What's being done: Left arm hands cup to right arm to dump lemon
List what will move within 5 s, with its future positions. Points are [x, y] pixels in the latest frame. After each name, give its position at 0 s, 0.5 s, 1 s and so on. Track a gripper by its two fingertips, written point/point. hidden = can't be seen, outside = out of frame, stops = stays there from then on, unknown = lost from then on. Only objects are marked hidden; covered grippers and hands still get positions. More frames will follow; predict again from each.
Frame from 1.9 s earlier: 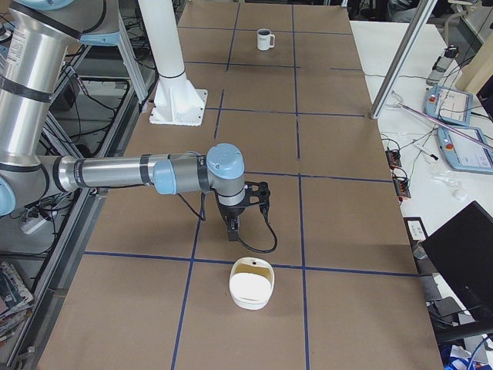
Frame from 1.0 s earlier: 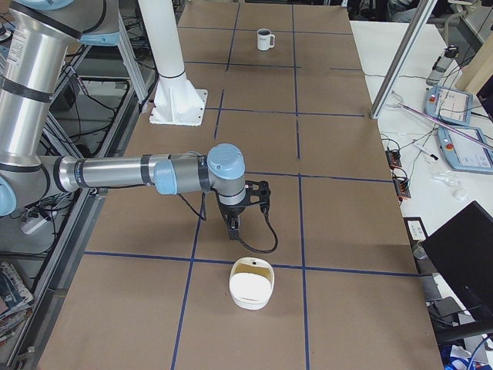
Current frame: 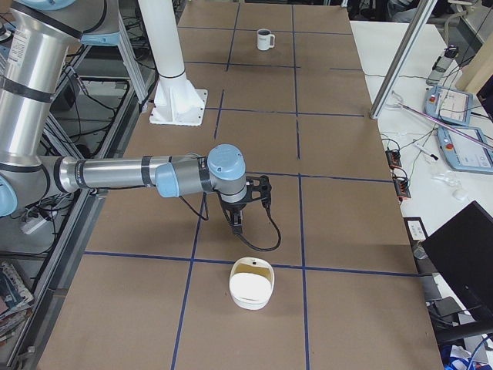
white mug: [264, 39] [264, 39] [265, 40] [269, 41] [273, 42] [276, 45] [279, 56] [279, 64] [276, 70] [272, 76] [270, 78]
robot's left gripper: outside/[265, 3] [270, 12]/[268, 16] [268, 25]/[267, 31] [267, 32]/[266, 37] [269, 36]/[269, 37] [279, 40]/[279, 41] [281, 52]/[281, 53] [278, 60]/[278, 61] [276, 67]/[276, 67] [271, 71]/[271, 71] [267, 74]/[267, 75]
robot's right gripper: [237, 203]/[239, 229] [239, 199]/[242, 224] [239, 197]/[243, 222] [240, 193]/[245, 217] [253, 170]/[261, 192] [274, 129]/[284, 147] [277, 105]/[288, 118] [271, 86]/[282, 96] [261, 79]/[271, 89] stops

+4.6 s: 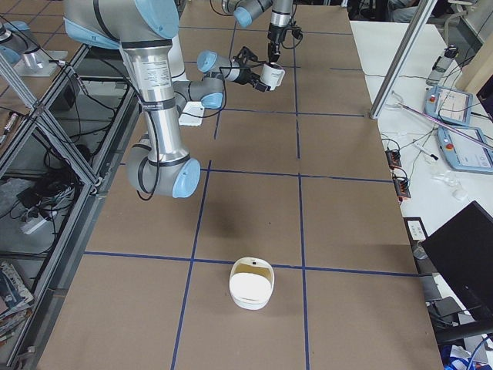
white mug: [272, 76] [269, 78] [267, 79] [265, 81] [267, 87] [272, 101] [276, 116] [277, 144] [278, 174] [273, 204] [260, 233]
yellow lemon: hidden hidden hidden hidden hidden hidden hidden hidden hidden [273, 202] [263, 230]
robot's left gripper: [270, 71]/[271, 71] [266, 75]/[266, 75] [264, 74]/[264, 75] [263, 74]/[263, 75] [262, 72]/[264, 75] [265, 61]/[269, 66] stops
robot's right gripper: [260, 79]/[269, 89] [259, 80]/[269, 90] [258, 81]/[268, 90] [259, 82]/[268, 90] [259, 83]/[268, 90] [261, 96]/[269, 104] [270, 116]/[275, 128] [276, 131]/[280, 147] [275, 153]/[275, 174] [271, 200]/[263, 223] [265, 215]/[253, 235]

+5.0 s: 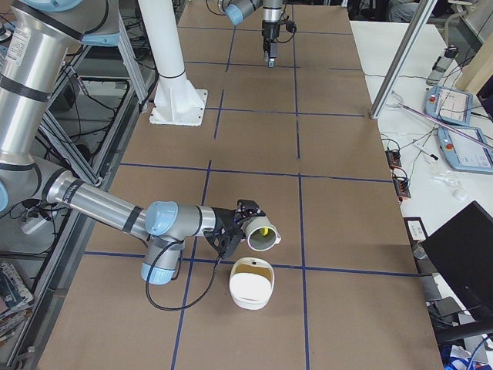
white mug: [260, 233] [256, 238] [252, 243] [252, 244] [258, 242] [260, 236] [273, 220] [299, 192] [325, 164] [310, 129] [295, 95]
robot's left gripper: [267, 63]/[271, 69] [268, 63]/[272, 68] [267, 62]/[271, 67] [267, 62]/[271, 67] [267, 62]/[271, 67] [267, 62]/[271, 67] [268, 61]/[272, 67] [268, 60]/[273, 64] [274, 56]/[278, 61] [277, 55]/[282, 60] [282, 55]/[287, 59]
robot's right gripper: [265, 215]/[253, 235] [272, 223]/[258, 237] [266, 233]/[251, 237] [259, 239]/[244, 235] [269, 237]/[255, 230] [270, 235]/[256, 225] [277, 218]/[262, 208] [304, 190]/[287, 188] [335, 147]/[316, 157] [326, 99]/[315, 119] [295, 77]/[295, 97]

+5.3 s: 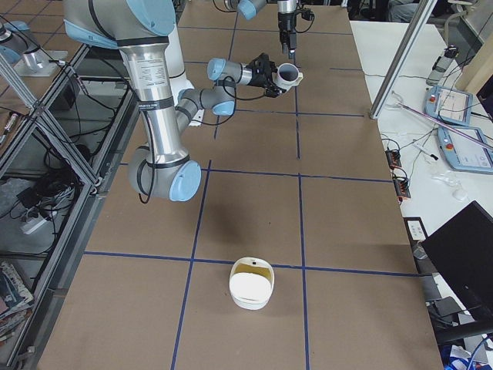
white mug: [287, 77] [281, 79] [277, 81] [277, 81] [277, 81] [277, 81] [278, 77] [279, 73] [281, 62] [282, 48] [281, 38]
robot's left gripper: [286, 55]/[292, 60] [289, 52]/[296, 57] [278, 60]/[284, 66] [274, 65]/[279, 71] [274, 67]/[277, 72] [272, 69]/[275, 73] [273, 71]/[273, 71] [273, 69]/[273, 69] [280, 51]/[280, 51] [280, 39]/[280, 39] [282, 29]/[282, 29]
robot's right gripper: [283, 75]/[286, 91] [272, 82]/[276, 93] [272, 83]/[277, 92] [272, 83]/[277, 92] [272, 83]/[277, 92] [272, 83]/[277, 92] [272, 83]/[277, 91] [268, 84]/[275, 93] [265, 89]/[272, 98] [270, 97]/[276, 107] [290, 112]/[298, 125]

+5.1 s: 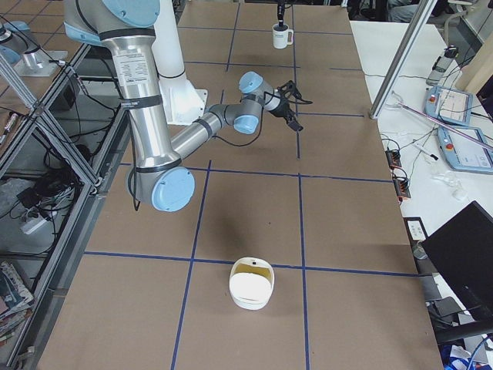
white mug: [281, 36] [277, 36] [272, 36] [269, 37] stops
robot's left gripper: [282, 27]/[282, 27] [281, 26]/[281, 26] [272, 28]/[272, 28] [269, 28]/[269, 29] [270, 30]/[270, 30] [272, 29]/[272, 32] [277, 14]/[276, 19] outside/[272, 5] outside/[269, 1] outside outside
robot's right gripper: [294, 117]/[302, 131] [300, 146]/[307, 164] [284, 164]/[290, 184] [275, 165]/[278, 185] [275, 163]/[279, 184] [275, 160]/[279, 181] [270, 162]/[273, 184] [260, 177]/[261, 200] [253, 190]/[252, 214] [248, 196]/[246, 221] [248, 198]/[247, 223]

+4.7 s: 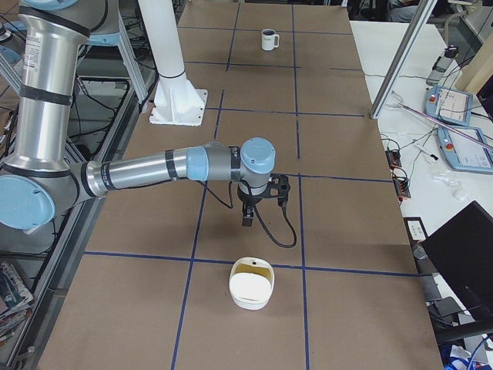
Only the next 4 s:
robot's right gripper: [248, 196]/[246, 221] [246, 200]/[245, 225] [239, 218]/[239, 243] [236, 224]/[236, 250] [240, 225]/[238, 252] [241, 227]/[240, 254] [242, 227]/[241, 253] stops

